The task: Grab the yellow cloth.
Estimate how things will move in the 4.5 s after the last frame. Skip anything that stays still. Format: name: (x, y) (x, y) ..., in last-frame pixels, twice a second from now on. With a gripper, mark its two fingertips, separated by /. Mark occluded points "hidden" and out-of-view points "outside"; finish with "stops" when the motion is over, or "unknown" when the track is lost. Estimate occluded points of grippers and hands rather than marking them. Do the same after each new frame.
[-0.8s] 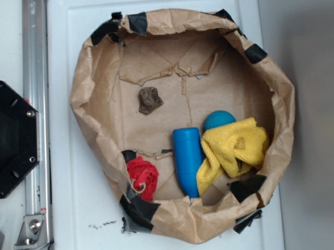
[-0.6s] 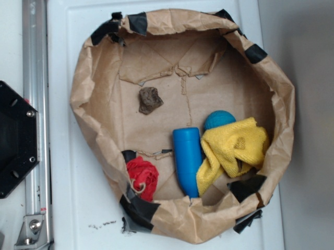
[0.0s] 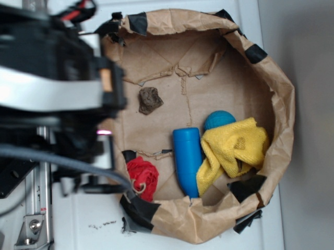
yellow cloth: (233, 151) (233, 151) (233, 151) (237, 152) (241, 154) (240, 148) (238, 145) (240, 147) (240, 138) (240, 132)
teal ball: (220, 126) (220, 126) hidden hidden (225, 125) hidden hidden hidden (208, 114) (202, 115)
blue plastic bottle: (188, 161) (188, 161) (188, 161) (188, 161) (188, 161) (184, 162) (181, 163) stops
black robot gripper: (99, 65)/(99, 121) (185, 89)/(185, 137) (211, 102)/(211, 147) (232, 115)/(230, 146) (244, 122)/(240, 140) (235, 113)/(224, 140) (230, 108)/(215, 147) (247, 116)/(237, 151) (249, 113)/(244, 130) (251, 108)/(247, 119)

